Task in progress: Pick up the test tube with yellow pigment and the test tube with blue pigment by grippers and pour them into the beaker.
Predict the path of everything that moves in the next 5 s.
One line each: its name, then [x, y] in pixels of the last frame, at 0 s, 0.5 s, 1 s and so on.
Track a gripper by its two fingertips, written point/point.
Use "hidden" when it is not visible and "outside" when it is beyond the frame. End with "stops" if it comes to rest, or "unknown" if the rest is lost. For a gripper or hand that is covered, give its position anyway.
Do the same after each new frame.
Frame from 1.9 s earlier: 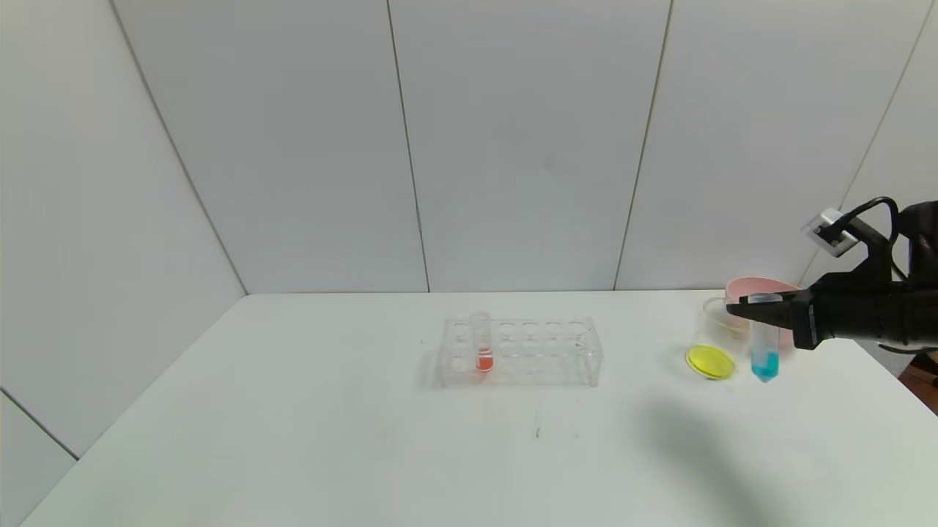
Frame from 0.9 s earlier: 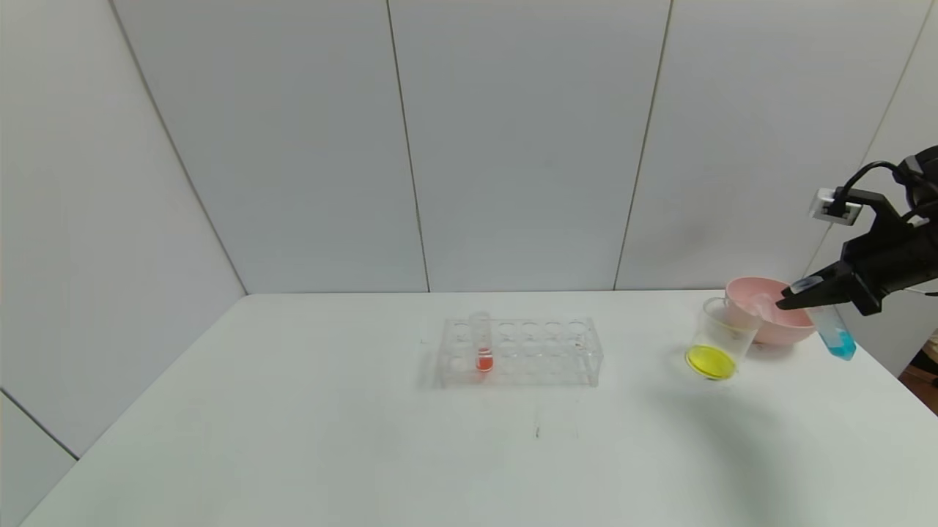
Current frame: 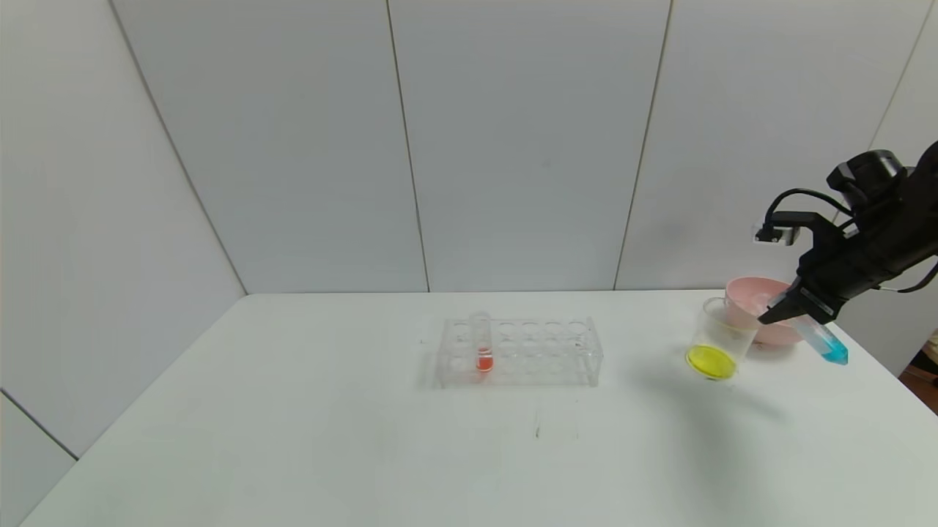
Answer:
test tube with blue pigment: [812, 331] [809, 318] [809, 311] [802, 307] [797, 302] [797, 300] [797, 300] [799, 300] [801, 299] [802, 296] [803, 292]
robot's right gripper: [766, 323]/[773, 313] [764, 319]/[768, 306] [766, 319]/[768, 303] [757, 317]/[758, 301] [755, 315]/[756, 299] [755, 315]/[756, 298] [755, 315]/[755, 298] [757, 316]/[757, 299] [760, 315]/[759, 298] stops

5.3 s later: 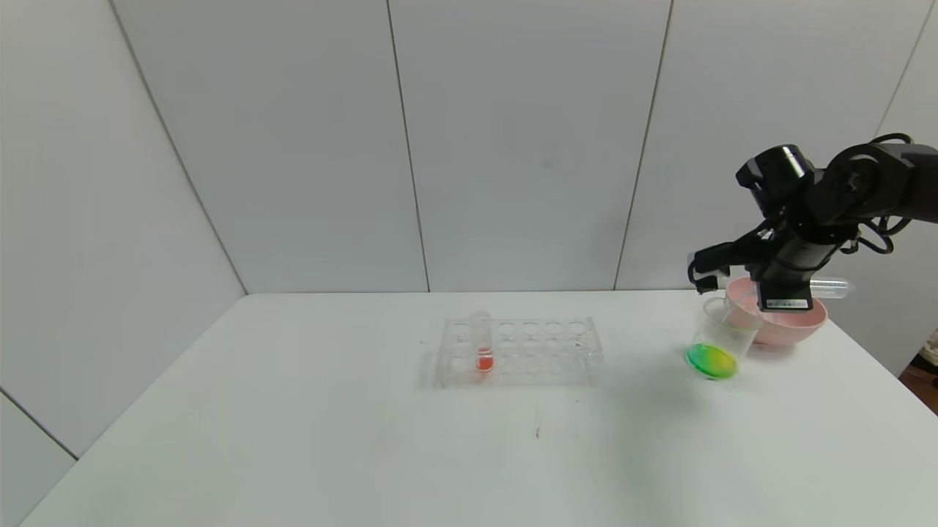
test tube with blue pigment: [805, 290] [780, 288] [755, 286] [724, 266] [690, 234] [761, 284] [922, 322] hidden hidden hidden hidden
robot's right gripper: [764, 306]/[762, 288] [766, 303]/[763, 285] [729, 294]/[731, 278] [670, 246]/[684, 242] [676, 202]/[693, 199] [737, 245]/[757, 243] [919, 251]/outside outside stops

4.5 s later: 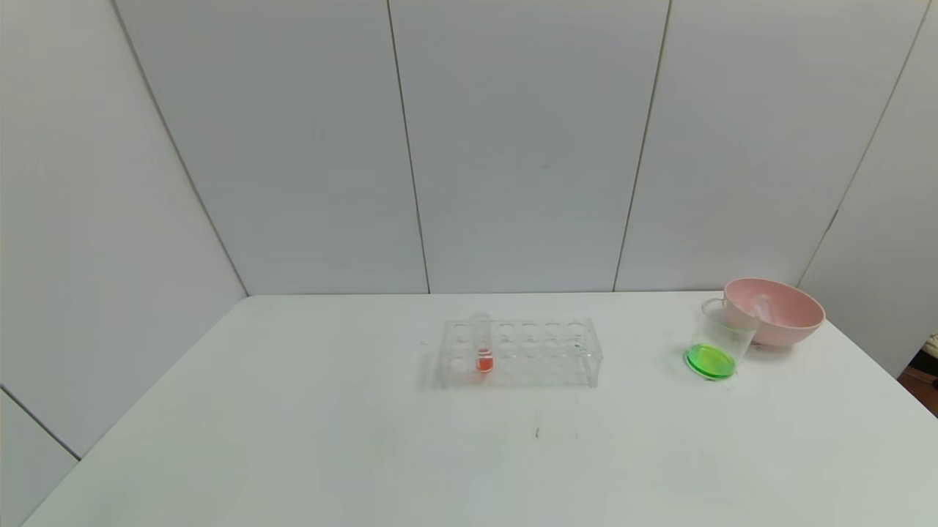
test tube with blue pigment: hidden hidden hidden hidden hidden [841, 250] [814, 261] [779, 274] [761, 286] [755, 297] [753, 302]
robot's right gripper: outside outside outside outside outside [857, 212]/[882, 215] [797, 213]/[818, 215] [777, 237]/[799, 240] [751, 244]/[796, 249] [716, 244]/[772, 247] [845, 256]/[928, 262]

